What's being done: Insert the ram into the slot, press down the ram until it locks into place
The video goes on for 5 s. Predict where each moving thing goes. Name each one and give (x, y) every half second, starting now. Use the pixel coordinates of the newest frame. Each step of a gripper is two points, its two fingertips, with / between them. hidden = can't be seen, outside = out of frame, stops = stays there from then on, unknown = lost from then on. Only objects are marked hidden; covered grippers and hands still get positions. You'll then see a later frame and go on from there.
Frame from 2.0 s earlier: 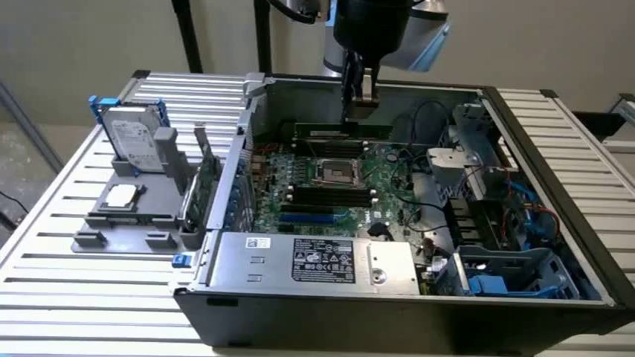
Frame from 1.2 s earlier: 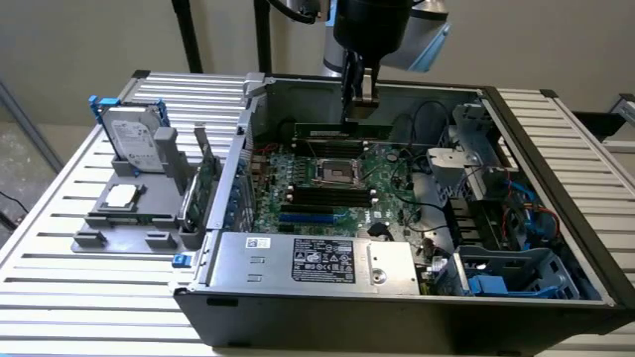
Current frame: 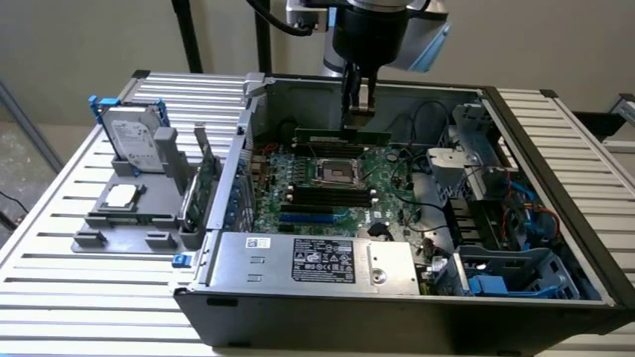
green RAM stick: (343, 138) (345, 143) (345, 148) (344, 152) (343, 157) (342, 162) (341, 166) (340, 171) (338, 175) (337, 179) (336, 182)
gripper: (346, 133)/(347, 134) (347, 138)/(347, 139) (349, 143)/(349, 145) (349, 148)/(349, 150) (348, 153)/(348, 154) (345, 158)/(345, 159) (342, 162)/(342, 163) (341, 166)/(341, 168) (340, 171)/(340, 172) (339, 175)/(339, 176) (338, 179)/(338, 181)

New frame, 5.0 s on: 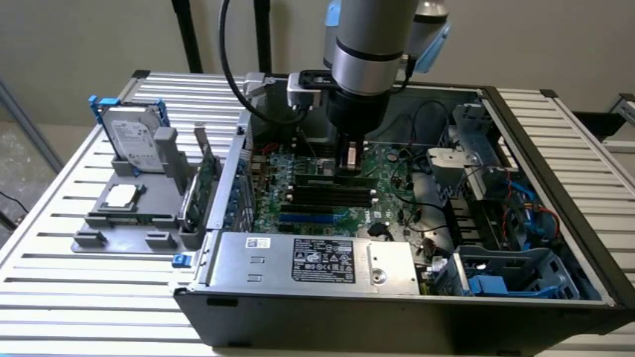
green RAM stick: (336, 182) (335, 186) (335, 189) (333, 190) (333, 191) stops
gripper: (338, 179)/(338, 181) (338, 183)/(338, 185) (337, 186)/(337, 187) (336, 187)/(336, 188) (336, 188)/(336, 189) (335, 189)/(335, 190) stops

